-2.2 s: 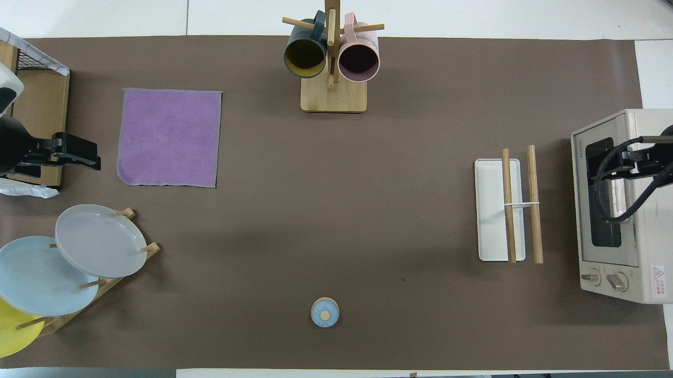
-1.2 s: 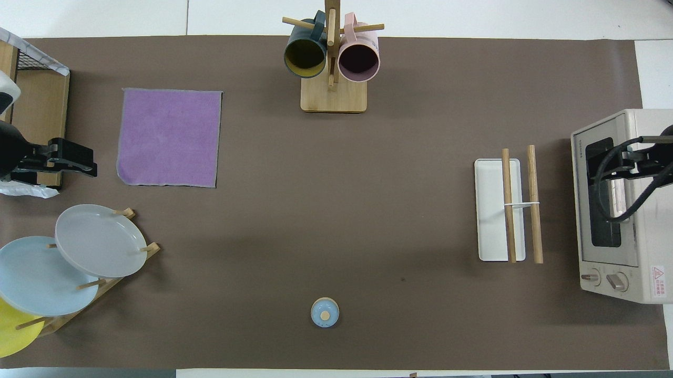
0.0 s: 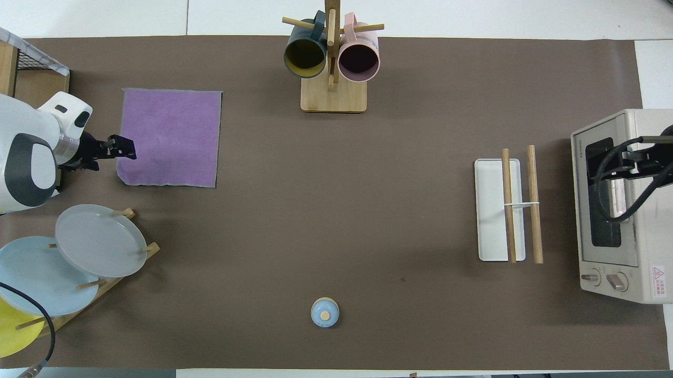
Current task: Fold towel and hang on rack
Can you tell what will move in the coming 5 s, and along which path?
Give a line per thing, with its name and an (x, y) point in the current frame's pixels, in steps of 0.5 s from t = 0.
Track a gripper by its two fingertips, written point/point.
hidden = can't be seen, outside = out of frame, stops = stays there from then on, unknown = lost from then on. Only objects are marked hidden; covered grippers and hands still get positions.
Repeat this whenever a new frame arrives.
purple and gray towel: (169, 138) (169, 138) (169, 138) (169, 138) (168, 138) (177, 136) (196, 141) stops
robot's left gripper: (132, 155)/(98, 166) (125, 162)/(100, 170) (126, 170)/(112, 175) (120, 172)/(120, 173) (115, 167)/(115, 167) (138, 152)/(137, 152) (197, 174)/(196, 173) (204, 182)/(198, 179) (210, 184)/(179, 170) (188, 164)/(154, 159) (198, 153)/(170, 151)

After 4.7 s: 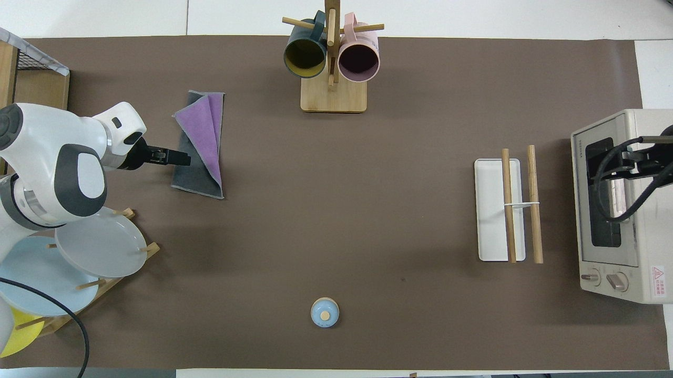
purple and gray towel: (200, 145) (200, 145) (200, 145) (200, 145) (200, 145) (199, 145) (197, 145) (179, 154) (174, 154) (179, 150) (201, 152)
robot's left gripper: (185, 160)/(153, 156) (198, 153)/(171, 151) (193, 153)/(167, 151) (194, 158)/(171, 156) (190, 159)/(173, 157) (185, 162)/(183, 162) (182, 159)/(180, 159) (157, 146)/(155, 146) (158, 138)/(156, 140) (154, 133)/(153, 136) (189, 141)/(189, 144)
robot's right gripper: (654, 180)/(592, 178) (654, 180)/(592, 178) (654, 180)/(592, 178) (654, 180)/(592, 178) (654, 180)/(592, 178) (654, 180)/(592, 178) (654, 180)/(592, 178) (654, 180)/(592, 179) (646, 180)/(583, 180) (633, 185)/(572, 187) (575, 193)/(522, 182)

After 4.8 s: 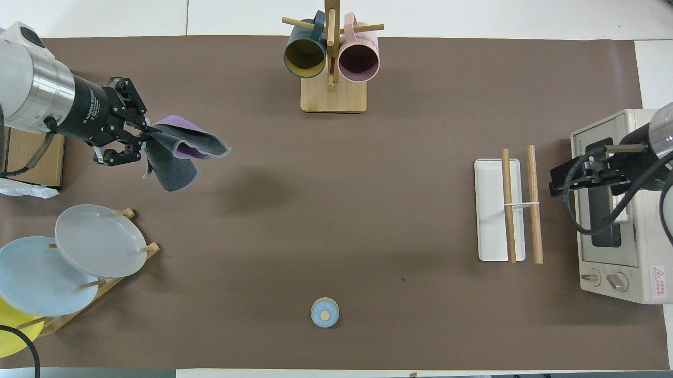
purple and gray towel: (181, 150) (228, 154) (275, 158) (315, 162) (317, 163) (318, 163) (326, 160) (336, 157) (372, 176) (434, 200) (482, 208)
robot's left gripper: (162, 133)/(162, 137) (223, 152)/(223, 155) (267, 145)/(267, 148) (303, 147)/(304, 151) (309, 147)/(310, 150) (310, 148)/(311, 151) (313, 153)/(314, 157) (300, 146)/(311, 193) (257, 135)/(258, 189) (175, 129)/(152, 174) (114, 138)/(73, 161)
robot's right gripper: (600, 190)/(544, 188) (526, 192)/(478, 170) (453, 178)/(427, 131) (383, 174)/(371, 118) (356, 175)/(346, 121) (338, 164)/(333, 139) (335, 152)/(335, 151) (336, 152)/(335, 150) (375, 162)/(374, 161) (441, 187)/(440, 187) (503, 197)/(502, 197)

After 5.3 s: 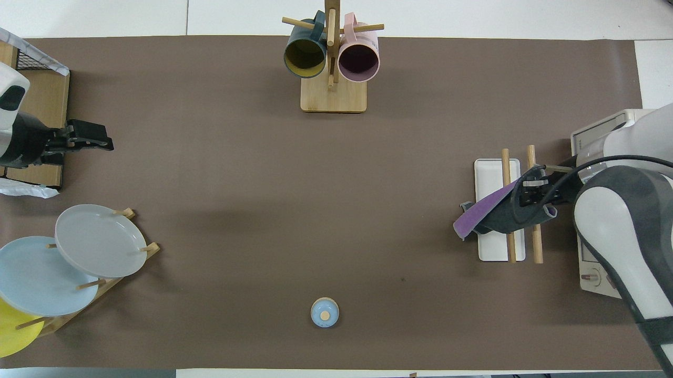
purple and gray towel: (502, 210) (520, 203) (526, 202) (529, 202) (527, 202) (520, 204) stops
robot's right gripper: (531, 203)/(530, 203) (554, 203)/(553, 203) (568, 203)/(567, 203) (570, 203)/(569, 203) (578, 204)/(567, 204) (616, 191)/(569, 194) (647, 185)/(589, 186) (631, 179)/(572, 180) (640, 173)/(579, 173) stops

